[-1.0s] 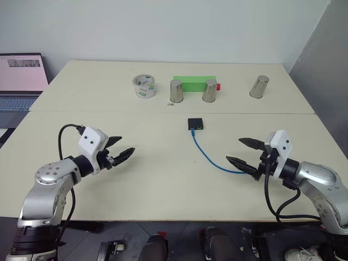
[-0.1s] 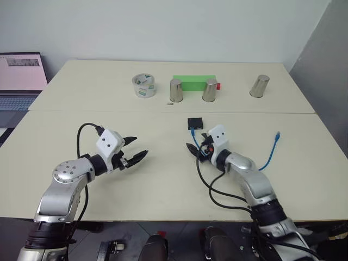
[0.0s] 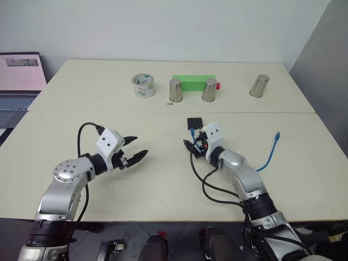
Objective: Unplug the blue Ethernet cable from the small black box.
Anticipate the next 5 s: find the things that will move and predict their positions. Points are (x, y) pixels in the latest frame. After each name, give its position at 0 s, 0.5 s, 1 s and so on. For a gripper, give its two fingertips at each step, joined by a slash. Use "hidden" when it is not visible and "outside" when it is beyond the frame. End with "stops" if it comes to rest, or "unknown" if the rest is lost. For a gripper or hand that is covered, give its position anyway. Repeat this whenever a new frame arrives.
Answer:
small black box: (195, 124) (194, 123) (187, 133) (173, 144) (168, 145) (171, 146) (174, 156) (180, 157) (179, 159) (176, 162) (172, 164)
blue Ethernet cable: (237, 158) (236, 158) (249, 156) (240, 149) (236, 149) (237, 149) (240, 154) (242, 155) (243, 156) (248, 157) (253, 157)
left gripper: (138, 137)/(148, 150) (140, 138)/(151, 151) (147, 135)/(156, 142) (165, 144)/(169, 153) (169, 145)/(172, 152) (173, 147)/(175, 153) (177, 157)/(176, 162) (182, 157)/(181, 162) (182, 159)/(181, 164) (178, 161)/(177, 166) (175, 163)/(173, 168)
right gripper: (198, 131)/(183, 140) (195, 134)/(192, 135) (201, 140)/(200, 142) (193, 144)/(193, 147) (189, 145)/(189, 148) (190, 146)/(190, 149) (192, 148)/(191, 164) (191, 156)/(189, 170) (190, 158)/(188, 171) (196, 159)/(195, 168) (203, 160)/(201, 165)

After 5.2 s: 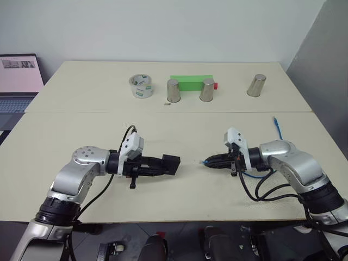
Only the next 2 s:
small black box: (171, 165) (166, 152) (132, 134) (112, 128) (110, 129)
blue Ethernet cable: (254, 158) (271, 151) (278, 150) stops
left gripper: (173, 164)/(172, 169) (168, 151)/(168, 156) (131, 133)/(136, 136) (107, 130)/(119, 131) (103, 144)/(119, 149)
right gripper: (205, 160)/(204, 164) (236, 131)/(228, 137) (213, 132)/(205, 147) (198, 133)/(192, 152) (207, 134)/(200, 152)

